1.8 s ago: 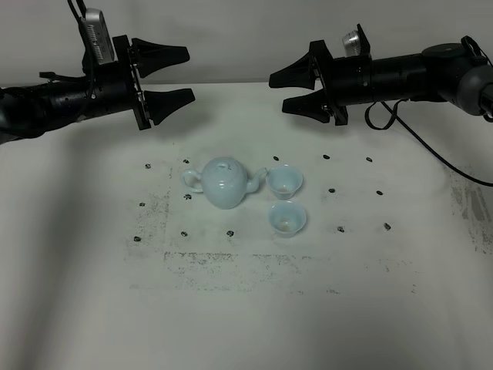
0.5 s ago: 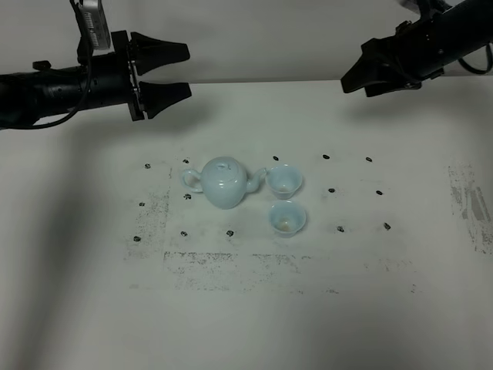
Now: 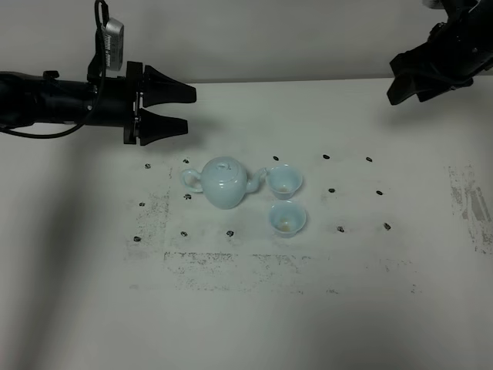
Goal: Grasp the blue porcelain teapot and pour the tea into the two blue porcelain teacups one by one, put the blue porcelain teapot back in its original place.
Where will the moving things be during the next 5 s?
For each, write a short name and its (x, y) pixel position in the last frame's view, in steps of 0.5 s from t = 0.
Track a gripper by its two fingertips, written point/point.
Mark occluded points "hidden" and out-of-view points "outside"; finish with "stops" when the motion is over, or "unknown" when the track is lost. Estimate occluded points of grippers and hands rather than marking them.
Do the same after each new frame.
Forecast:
left gripper: (196, 95)/(187, 126) (171, 103)/(144, 120) (158, 106)/(125, 120) (152, 107)/(117, 119) (151, 105)/(116, 117) (150, 103)/(115, 115) (149, 105)/(113, 115) (152, 115)/(122, 120) (171, 128)/(153, 126) (187, 124)/(167, 125) (190, 150)/(170, 146)
right gripper: (390, 99)/(420, 99) (451, 94)/(446, 68) outside outside outside outside outside outside outside outside outside

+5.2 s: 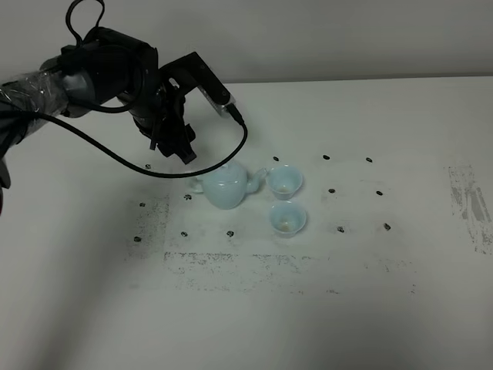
left gripper: (191, 160)/(170, 153) (191, 174)/(171, 166) (192, 187)/(172, 178) (185, 202)/(167, 192) (180, 215)/(169, 201) (194, 212)/(212, 201) (197, 216)/(222, 203) (202, 218)/(227, 207) (207, 219)/(233, 211) (210, 220)/(237, 213) (212, 219)/(238, 213)

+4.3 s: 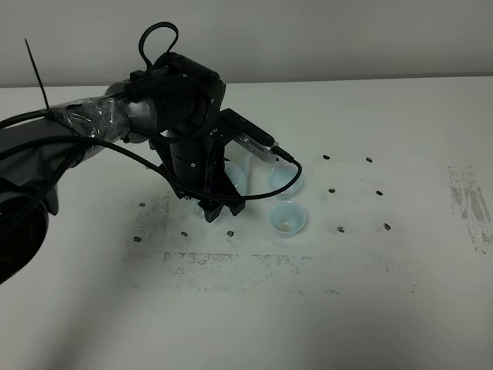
left gripper: (210, 220)/(236, 214) (212, 219)/(238, 213) (214, 218)/(239, 213) (216, 217)/(240, 212) (214, 217)/(240, 213) (212, 217)/(239, 214) (210, 215)/(239, 214) (207, 214)/(239, 214) (204, 212)/(238, 214) stops

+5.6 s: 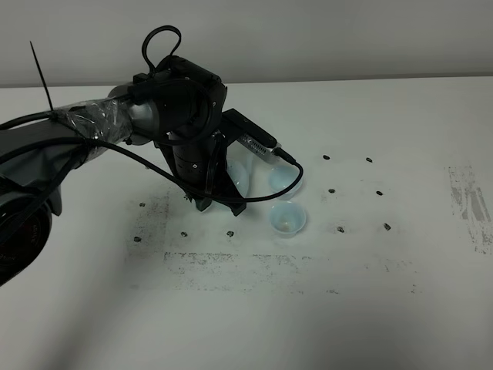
blue porcelain teapot: (226, 184) (226, 181) (226, 179) (225, 164) (226, 154) (230, 158) (232, 148) (233, 137) (231, 131) (239, 135) (248, 140)
left gripper: (202, 210)/(238, 214) (202, 205)/(238, 209) (202, 199)/(239, 204) (199, 184)/(233, 193) (191, 168)/(218, 185) (191, 163)/(196, 186) (199, 150)/(179, 178) (201, 131)/(167, 164) (200, 119)/(161, 155) (209, 123)/(171, 158) (218, 127)/(179, 161)

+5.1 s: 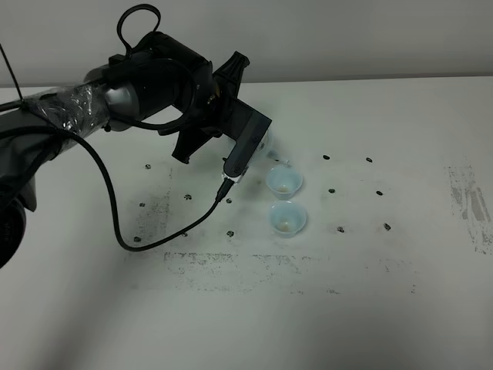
left gripper: (220, 127)/(180, 161) (216, 123)/(174, 156) (219, 122)/(174, 154) (218, 121)/(173, 152) stops

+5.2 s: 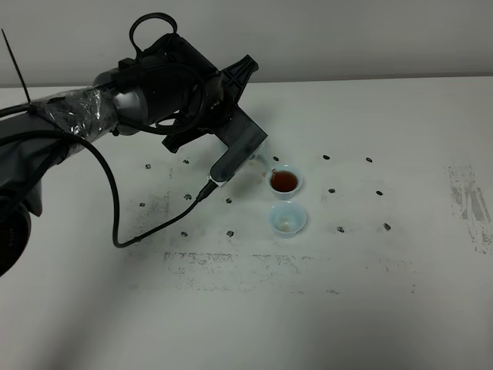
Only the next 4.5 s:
blue porcelain teapot: (243, 136) (248, 138) (247, 138) (244, 146) (244, 158) (240, 156) (237, 154) (234, 154) (236, 169) (237, 183)
left gripper: (218, 119)/(170, 150) (217, 128)/(182, 161) (219, 140)/(208, 176) (207, 157)/(236, 188) (209, 170)/(240, 197) (205, 170)/(232, 200) (201, 171)/(225, 203) (198, 172)/(217, 206) (203, 179)/(204, 216) (207, 186)/(192, 225)

